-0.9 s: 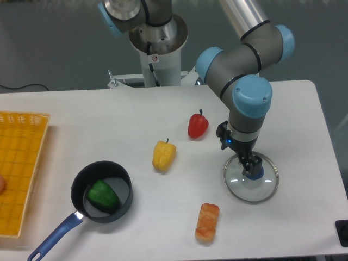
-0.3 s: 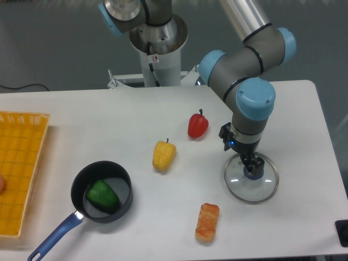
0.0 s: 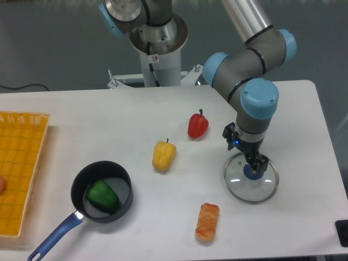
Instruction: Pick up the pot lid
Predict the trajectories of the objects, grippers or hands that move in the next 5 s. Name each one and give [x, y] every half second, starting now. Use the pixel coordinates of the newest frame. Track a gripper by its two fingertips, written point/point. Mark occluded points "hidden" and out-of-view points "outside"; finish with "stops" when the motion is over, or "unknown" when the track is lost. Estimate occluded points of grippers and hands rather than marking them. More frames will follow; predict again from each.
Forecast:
gripper: [252, 171]/[232, 149] [261, 171]/[238, 151] [266, 173]/[243, 155] [272, 171]/[245, 158] [267, 169]/[239, 162] [268, 171]/[239, 167] [268, 173]/[239, 170] [268, 174]/[239, 171] [267, 174]/[239, 171] [266, 175]/[240, 172] [263, 175]/[242, 172]

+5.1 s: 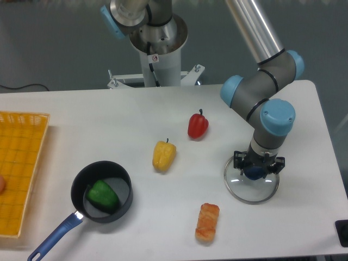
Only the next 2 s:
glass pot lid with blue knob: [252, 177] [252, 177] [253, 176] [251, 172] [243, 167]
gripper: [263, 175]/[242, 172] [260, 175]/[244, 173] [261, 175]/[246, 173] [263, 171]/[247, 169] [247, 163]/[232, 159]

